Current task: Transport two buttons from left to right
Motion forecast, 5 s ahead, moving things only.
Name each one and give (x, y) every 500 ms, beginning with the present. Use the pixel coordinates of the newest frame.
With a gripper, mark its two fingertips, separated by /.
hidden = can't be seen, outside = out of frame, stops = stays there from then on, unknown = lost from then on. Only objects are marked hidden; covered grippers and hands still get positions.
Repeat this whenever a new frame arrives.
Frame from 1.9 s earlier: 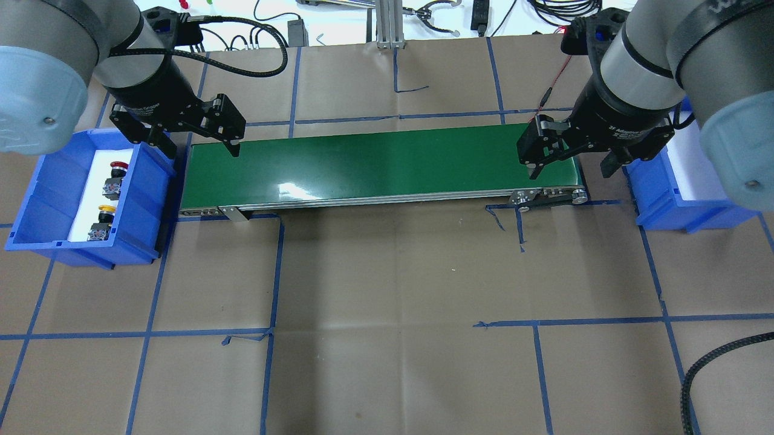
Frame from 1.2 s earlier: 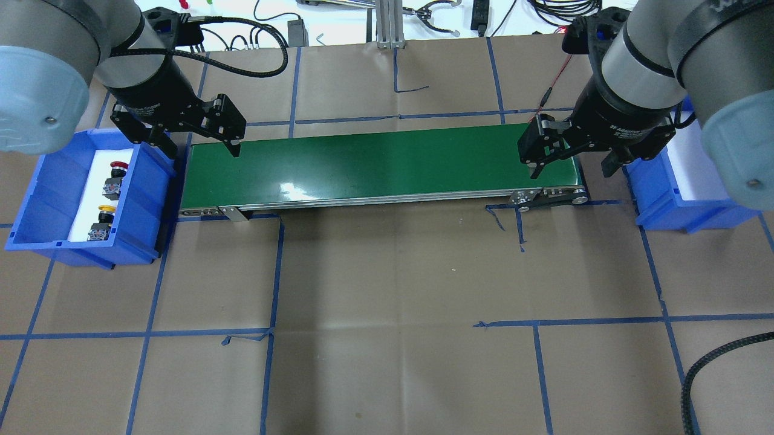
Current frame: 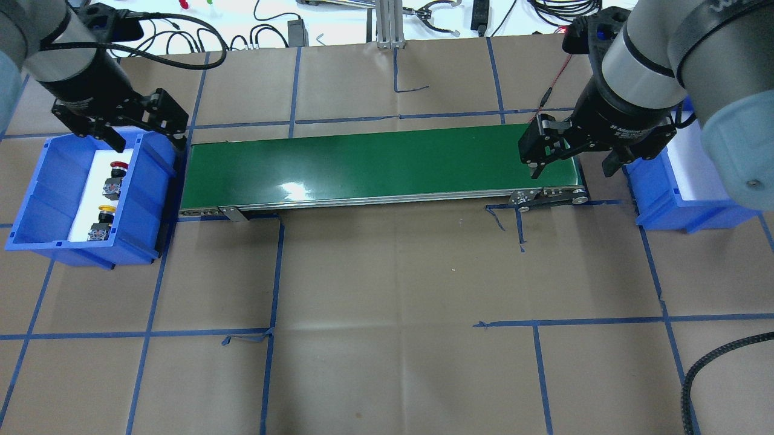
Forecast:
yellow-capped push button: (103, 222) (103, 222) (103, 222) (103, 222) (103, 222) (103, 222) (103, 222) (103, 222) (103, 222) (103, 222) (88, 208)
robot's left gripper: (127, 148)/(183, 146) (49, 158)/(104, 153) outside/(51, 173) (1, 183)/(51, 178) (18, 186)/(66, 182) (43, 200)/(88, 196) (63, 212)/(106, 208) (75, 220)/(116, 217) (87, 231)/(127, 227) (91, 234)/(128, 231) (98, 230)/(116, 229)

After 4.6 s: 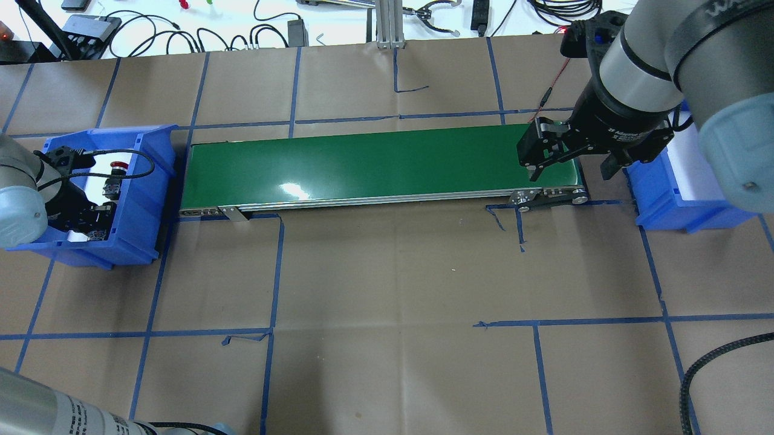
yellow-capped push button: (103, 222) (85, 206) (67, 187) (51, 140) (100, 115) (163, 131) (225, 146) (235, 154) (238, 161) (250, 162) (261, 160)
robot's left gripper: (92, 233)/(126, 231) (96, 228)/(114, 227) (60, 193)/(79, 191) (39, 145)/(60, 144) (97, 119)/(118, 120) (185, 126)/(205, 127) (224, 152)/(243, 153) (229, 163)/(248, 164) (229, 168)/(249, 168) (202, 146)/(246, 147) (167, 110)/(217, 111)

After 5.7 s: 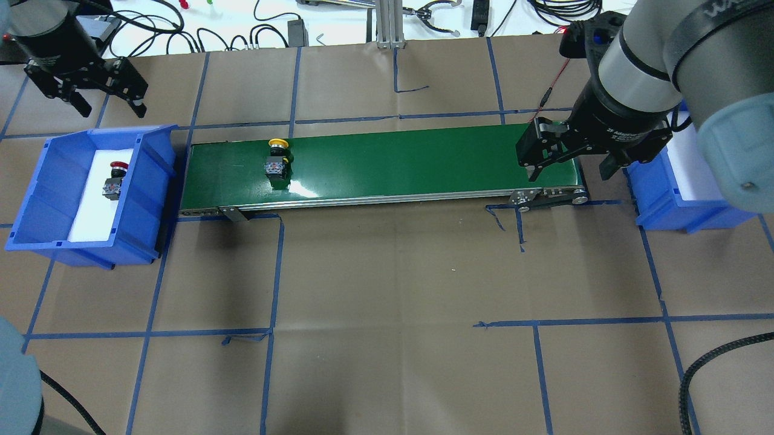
yellow-capped push button: (277, 158) (289, 158) (299, 158) (310, 156) (321, 155) (332, 155) (343, 154) (353, 153) (364, 153) (375, 152) (385, 151)
red-capped push button: (115, 180) (115, 180) (115, 180) (115, 180) (115, 180) (115, 180) (114, 180) (108, 177) (93, 167) (78, 156) (84, 133)
robot's left gripper: (89, 113)/(141, 113) (21, 133)/(70, 133) (28, 139)/(75, 139) (58, 146)/(100, 145) (83, 164)/(123, 164) (92, 178)/(130, 177) (94, 181)/(128, 179) (102, 179)/(119, 178) (96, 170)/(113, 170) (68, 153)/(87, 153) (69, 127)/(90, 126)

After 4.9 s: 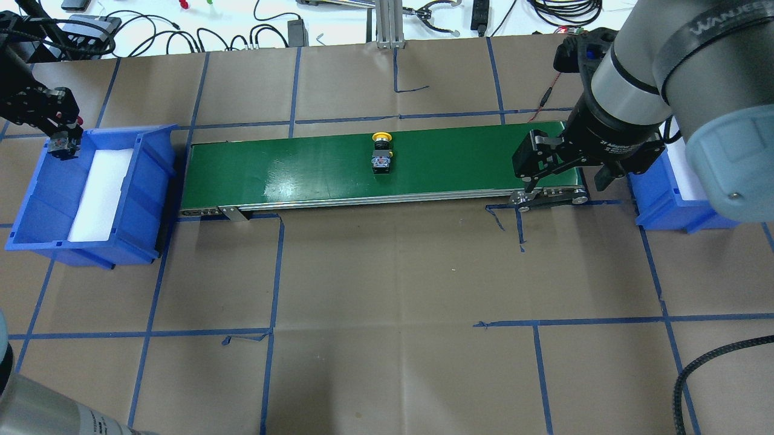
yellow-capped push button: (382, 151) (392, 151) (402, 150) (413, 150) (423, 149) (434, 148) (445, 148) (455, 147) (466, 146) (477, 145) (487, 145)
red-capped push button: (66, 138) (129, 125) (192, 144) (208, 162) (213, 166) (217, 164) (229, 164) (238, 164) (249, 163) (260, 163) (271, 162)
robot's left gripper: (58, 135)/(78, 134) (126, 117)/(147, 117) (185, 140)/(205, 140) (201, 160)/(219, 161) (207, 164)/(225, 165) (205, 161)/(226, 162) (184, 145)/(227, 147) (160, 134)/(210, 135) (163, 146)/(222, 141) (161, 163)/(223, 158) (166, 150)/(226, 145)
robot's right gripper: (529, 186)/(594, 185) (529, 185)/(594, 184) (528, 185)/(593, 184) (527, 185)/(592, 184) (527, 184)/(591, 183) (516, 156)/(576, 156) (500, 128)/(552, 127) (486, 105)/(534, 105) (469, 107)/(514, 109) (468, 127)/(511, 131) (472, 138)/(515, 140)

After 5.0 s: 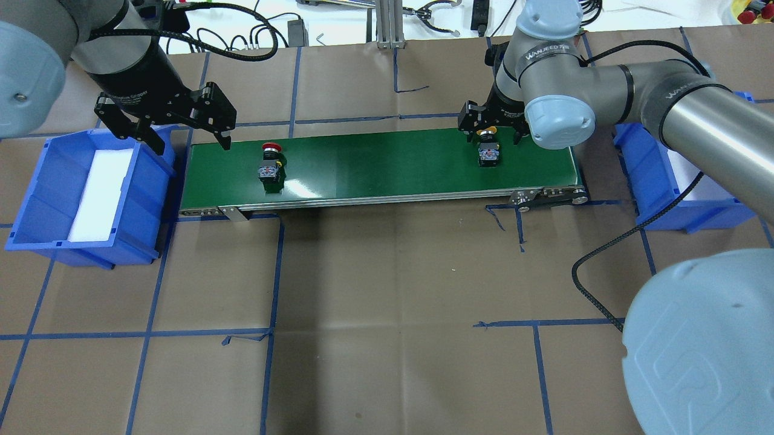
yellow-capped push button: (487, 145) (496, 145) (512, 135) (593, 102) (698, 88) (746, 118) (708, 162) (698, 179) (696, 184) (689, 184) (689, 184)
red-capped push button: (271, 162) (282, 162) (293, 161) (304, 161) (315, 160) (326, 159) (336, 158) (348, 158) (359, 157) (370, 156) (381, 155)
robot's right gripper: (472, 138)/(515, 140) (481, 145)/(513, 146) (497, 143)/(516, 142) (559, 103)/(582, 101) (705, 80)/(731, 77) (726, 113)/(749, 110) (692, 158)/(712, 154) (681, 179)/(700, 176) (681, 184)/(700, 181) (674, 186)/(707, 181) (678, 177)/(722, 170)

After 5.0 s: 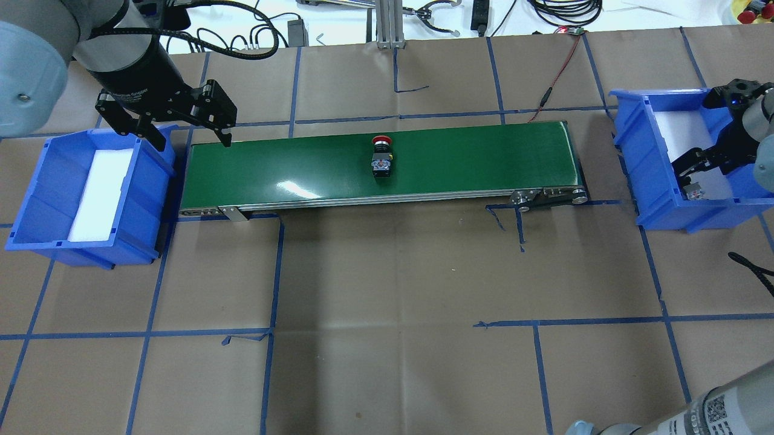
red-capped push button: (381, 155) (393, 155) (405, 155) (415, 154) (427, 153) (438, 152) (449, 151) (460, 151) (470, 151) (479, 150) (489, 150)
robot's right gripper: (678, 177)/(722, 170) (704, 155)/(754, 147) (722, 126)/outside (631, 89)/(689, 84) (532, 91)/(589, 91) (502, 114)/(553, 115) (482, 134)/(530, 135) (468, 131)/(513, 131) (465, 140)/(509, 141) (463, 145)/(505, 145) (475, 152)/(502, 151)

